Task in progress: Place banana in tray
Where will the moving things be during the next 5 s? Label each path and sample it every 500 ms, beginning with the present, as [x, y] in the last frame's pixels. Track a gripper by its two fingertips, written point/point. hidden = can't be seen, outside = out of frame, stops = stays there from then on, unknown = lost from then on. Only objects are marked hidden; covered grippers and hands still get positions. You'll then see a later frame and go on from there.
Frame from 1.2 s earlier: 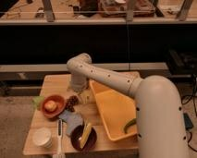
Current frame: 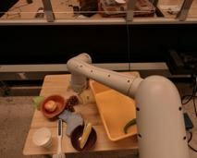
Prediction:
robot's right gripper: [83, 103]/[69, 91] [83, 103]/[69, 91] [83, 103]/[69, 91] [83, 104]/[69, 92] [86, 115]/[70, 101] [87, 116]/[70, 102] [89, 124]/[72, 109] [92, 128]/[76, 111] [91, 128]/[81, 115] [92, 129]/[82, 116] [92, 131]/[83, 118]

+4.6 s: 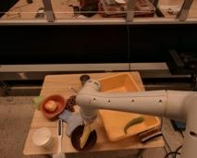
yellow banana: [86, 135] [86, 135] [86, 135] [85, 135] [85, 133] [85, 129] [89, 121] [97, 107] [111, 91] [114, 94] [115, 95]
robot's right gripper: [92, 129]/[82, 117] [93, 131]/[83, 118] [93, 131]/[84, 118] [91, 129]/[85, 120] [91, 128]/[85, 120] [90, 126]/[84, 118] [94, 119]/[87, 110] [103, 104]/[97, 96] [118, 89]/[112, 80] [123, 89]/[119, 80] [123, 100]/[118, 84]

